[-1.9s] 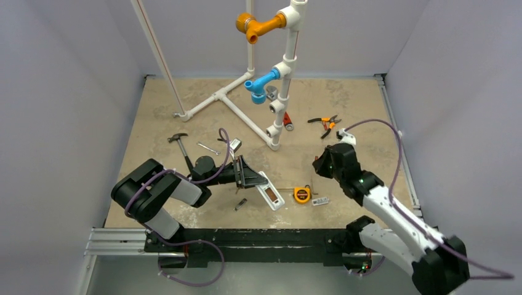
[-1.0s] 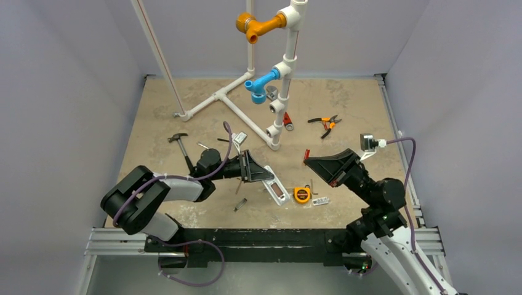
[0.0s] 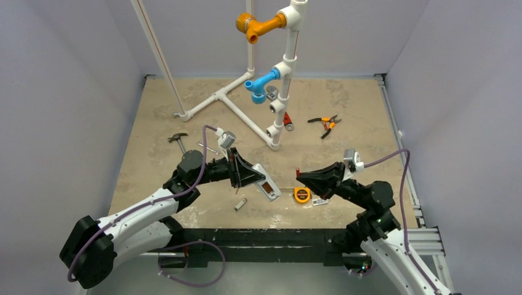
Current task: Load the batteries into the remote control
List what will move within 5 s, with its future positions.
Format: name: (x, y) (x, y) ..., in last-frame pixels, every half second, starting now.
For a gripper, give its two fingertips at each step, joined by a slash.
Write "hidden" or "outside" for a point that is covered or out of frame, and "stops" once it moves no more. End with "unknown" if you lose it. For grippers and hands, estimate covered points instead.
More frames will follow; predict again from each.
red and orange battery: (298, 174) (293, 178) (287, 181) (281, 183) (277, 183) (274, 182) (272, 181) (271, 182) (269, 183) (270, 186) (270, 188)
robot's right gripper: (297, 176)/(297, 176) (293, 181)/(293, 181) (292, 177)/(292, 177) (281, 185)/(281, 185) (277, 181)/(277, 181) (273, 180)/(273, 180) (272, 183)/(272, 183) stops

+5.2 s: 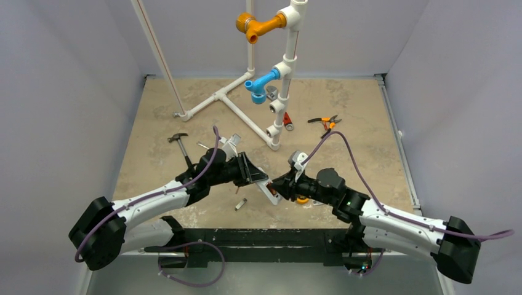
white remote control: (267, 186) (270, 187) (268, 198) (266, 207) (265, 211) (263, 213) stops
red and orange battery: (271, 189) (273, 192) (271, 202) (269, 211) (267, 216) (265, 218) stops
robot's left gripper: (265, 177)/(267, 176) (268, 179)/(270, 178) (269, 189)/(271, 189) (268, 197)/(269, 197) (267, 201)/(269, 201) (266, 204)/(267, 204) (267, 199)/(268, 199) (266, 201)/(267, 201) stops
robot's right gripper: (269, 185)/(271, 182) (271, 188)/(276, 176) (276, 198)/(278, 185) (272, 208)/(271, 200) (270, 208)/(269, 201) (266, 205)/(266, 199) (265, 215)/(265, 206) (268, 214)/(268, 203) (266, 215)/(266, 207) (264, 217)/(263, 211) (263, 216)/(263, 213)

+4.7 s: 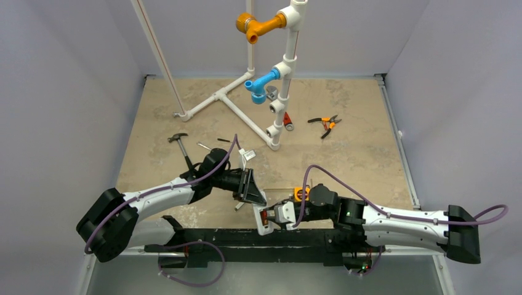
white remote control: (261, 213) (261, 214) (259, 215) (259, 215) (260, 212) (260, 209) (259, 199) (258, 191) stops
red and orange battery: (264, 218) (263, 218) (263, 220) (262, 221) (263, 217) (263, 213) (262, 204) (261, 195) stops
robot's left gripper: (265, 203)/(266, 203) (264, 204)/(266, 203) (263, 205)/(265, 205) (262, 205)/(264, 205) (263, 202)/(265, 201) (264, 199)/(265, 199) (261, 189)/(263, 189) (259, 181)/(261, 182) stops
robot's right gripper: (264, 217)/(263, 212) (262, 216)/(262, 215) (262, 217)/(262, 216) (261, 217)/(261, 217) (262, 222)/(262, 222) (264, 220)/(264, 216) (266, 205)/(270, 191) (266, 200)/(274, 186) (263, 198)/(271, 186) (262, 193)/(268, 183) (261, 194)/(265, 186)

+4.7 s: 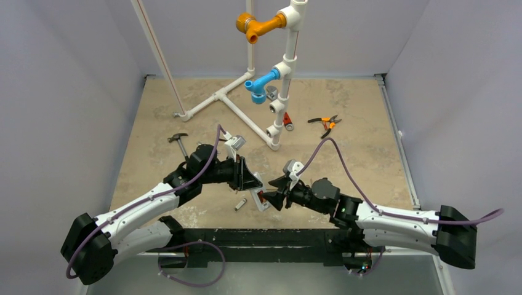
robot's right gripper: (262, 194)/(267, 184) (261, 193)/(265, 187) (261, 189)/(263, 187) (262, 188)/(265, 183) (261, 193)/(266, 184) (261, 194)/(266, 185) (260, 193)/(265, 185) (261, 189)/(263, 186) (264, 186)/(271, 177) (306, 159)/(317, 159) (312, 123)/(320, 126)

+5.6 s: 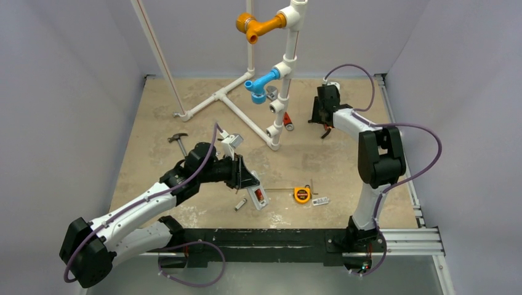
red and orange battery: (325, 126) hidden hidden hidden hidden hidden hidden hidden (303, 155) (289, 164) (283, 174)
robot's left gripper: (257, 181)/(259, 182) (256, 180)/(258, 181) (256, 180)/(258, 181) (256, 180)/(258, 181) (256, 180)/(258, 181) (257, 180)/(259, 181) (257, 180)/(259, 181) (257, 179)/(260, 180) (261, 176)/(262, 177) (263, 173)/(265, 174) (266, 173)/(267, 174)
robot's right gripper: (318, 118)/(326, 119) (321, 124)/(329, 125) (321, 125)/(326, 125) (324, 126)/(324, 126) (316, 142)/(316, 142) (311, 167)/(311, 167) (309, 168)/(312, 167) (310, 167)/(310, 167) (304, 155)/(304, 155) (288, 165)/(288, 165) (283, 185)/(283, 185)

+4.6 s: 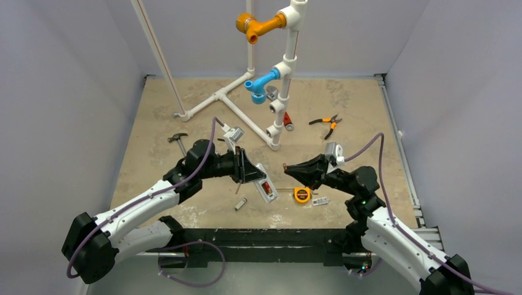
red and orange battery: (285, 167) (282, 177) (280, 187) (278, 195) (275, 194) (277, 168) (276, 169) hidden hidden (265, 177) hidden
robot's right gripper: (285, 170)/(285, 169) (283, 188)/(283, 188) (282, 191)/(282, 191) (279, 197)/(279, 197) (277, 196)/(277, 196) (278, 169)/(278, 169) (279, 166)/(279, 166) (271, 181)/(271, 181) (270, 182)/(270, 181) (269, 181)/(271, 179) (268, 179)/(271, 175)

